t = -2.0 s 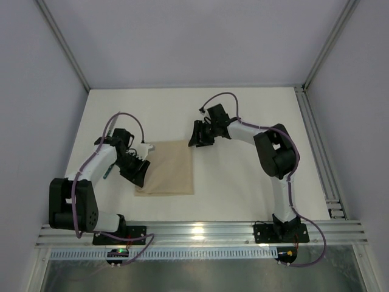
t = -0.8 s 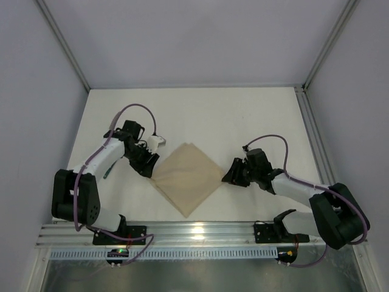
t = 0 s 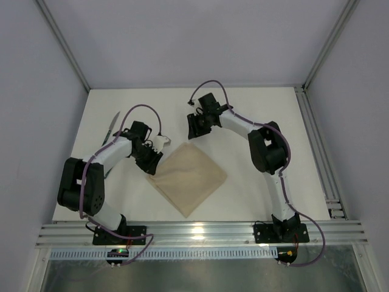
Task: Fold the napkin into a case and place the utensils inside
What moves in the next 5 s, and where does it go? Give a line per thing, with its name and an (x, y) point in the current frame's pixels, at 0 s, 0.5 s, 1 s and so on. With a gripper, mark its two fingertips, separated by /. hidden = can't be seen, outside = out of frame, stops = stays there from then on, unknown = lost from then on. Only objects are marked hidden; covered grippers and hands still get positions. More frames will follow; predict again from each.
robot's left gripper: (152, 171)/(155, 174) (152, 174)/(152, 174) (151, 174)/(151, 174) (151, 174)/(151, 174) (148, 178)/(148, 178) (147, 168)/(151, 172) (147, 176)/(151, 180) (148, 178)/(148, 178) (147, 175)/(147, 175) (147, 171)/(147, 172) (145, 167)/(146, 168)
robot's right gripper: (189, 139)/(195, 137) (184, 144)/(188, 143) (183, 143)/(186, 142) (182, 145)/(182, 145) (186, 144)/(186, 144) (184, 144)/(187, 143) (186, 143)/(192, 141) (191, 148)/(191, 148) (191, 147)/(191, 147) (198, 148)/(203, 146) (210, 182)/(210, 182)

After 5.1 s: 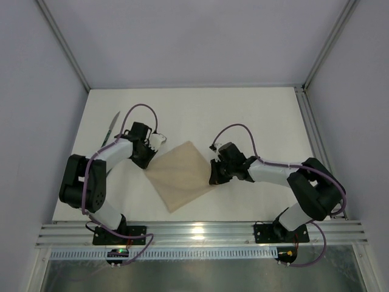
robot's left gripper: (145, 167)/(146, 167) (144, 159)/(148, 162) (149, 169)/(151, 170) (149, 171)/(151, 173) (149, 170)/(152, 172) (148, 166)/(151, 169) (147, 168)/(150, 171) (147, 164)/(151, 167) (144, 165)/(148, 168) (145, 164)/(149, 167) (150, 159)/(153, 162)
robot's right gripper: (210, 182)/(210, 182) (213, 183)/(214, 183) (188, 150)/(188, 150) (188, 151)/(188, 151) (195, 144)/(195, 144) (196, 161)/(196, 161) (212, 184)/(212, 184) (203, 178)/(203, 178) (171, 196)/(171, 195) (181, 200)/(181, 200) (180, 186)/(181, 186)

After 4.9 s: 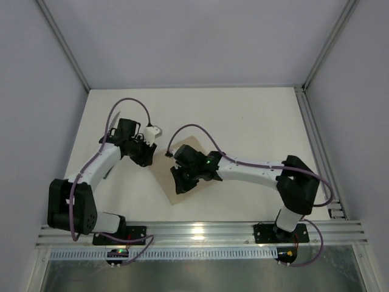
robot's left gripper: (148, 160)/(152, 164) (177, 180)/(178, 184) (175, 191)/(175, 195) (173, 193)/(173, 197) (174, 194)/(175, 198) (175, 199)/(175, 203) (173, 195)/(174, 202) (144, 155)/(150, 159) (141, 158)/(149, 162) (144, 162)/(149, 164) (144, 162)/(148, 165)
robot's right gripper: (178, 192)/(179, 191) (210, 174)/(211, 174) (213, 174)/(213, 174) (214, 173)/(214, 173) (211, 172)/(211, 172) (217, 175)/(217, 175) (218, 169)/(219, 169) (195, 130)/(201, 129) (191, 140)/(196, 139) (192, 139)/(193, 139) (191, 139)/(191, 139)

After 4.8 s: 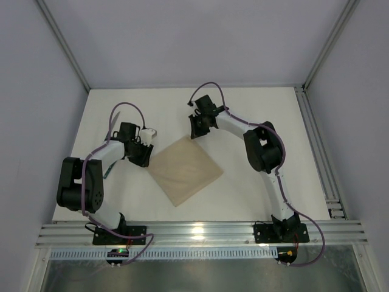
robot's left gripper: (144, 162)/(148, 165) (144, 162)/(148, 165) (142, 161)/(147, 163) (140, 161)/(145, 164) (140, 161)/(144, 164) (139, 161)/(144, 163) (138, 156)/(144, 159) (142, 160)/(150, 165) (144, 163)/(149, 167) stops
robot's right gripper: (191, 139)/(191, 139) (189, 135)/(189, 135) (180, 157)/(180, 157) (174, 190)/(174, 190) (176, 199)/(176, 199) (178, 201)/(178, 200) (177, 194)/(183, 188) (226, 170)/(233, 170) (218, 170)/(224, 172) (218, 176)/(221, 177) (217, 173)/(217, 173)

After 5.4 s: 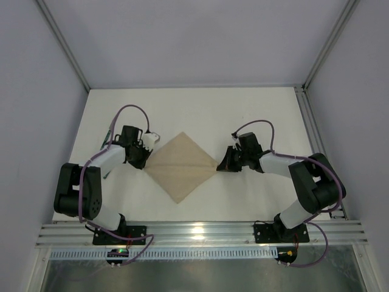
beige cloth napkin: (181, 167) (181, 166) (181, 166) (180, 165) (180, 164) (180, 164) (180, 163) (180, 161) stops
robot's left gripper: (144, 166)/(144, 166) (141, 163)/(145, 166) (145, 161)/(148, 164) (144, 165)/(148, 167) (145, 159)/(151, 164) (180, 180)/(182, 197) (185, 186)/(183, 203) (186, 190)/(185, 191) (188, 178)/(188, 178) (187, 178)/(187, 178) (190, 175)/(190, 175)
robot's right gripper: (218, 169)/(218, 169) (217, 164)/(222, 164) (207, 169)/(207, 169) (210, 169)/(210, 169) (211, 146)/(211, 146) (218, 157)/(223, 156) (220, 166)/(225, 165) (219, 168)/(226, 168) (211, 164)/(220, 169) (205, 157)/(211, 165) (205, 154)/(209, 160)

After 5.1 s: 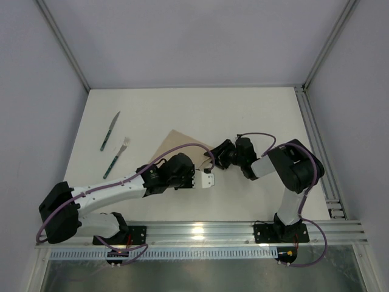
beige cloth napkin: (179, 158) (180, 161) (183, 164) (188, 166) (214, 163) (248, 160) (277, 157) (298, 153) (306, 147) (312, 143) (315, 139)
robot's left gripper: (190, 176)/(190, 176) (189, 186)/(189, 186) (187, 193)/(186, 200) (180, 189)/(180, 197) (169, 179)/(171, 186) (166, 172)/(168, 179) (164, 169)/(167, 177) (163, 168)/(165, 175) (159, 165)/(162, 172) (158, 165)/(161, 172) (155, 161)/(159, 168)
robot's right gripper: (205, 154)/(209, 160) (207, 159)/(207, 159) (208, 161)/(208, 161) (211, 158)/(211, 158) (233, 147)/(233, 147) (264, 142)/(264, 142) (294, 138)/(294, 138) (320, 128)/(320, 128) (328, 122)/(328, 122) (337, 108)/(337, 108) (275, 120)/(275, 120)

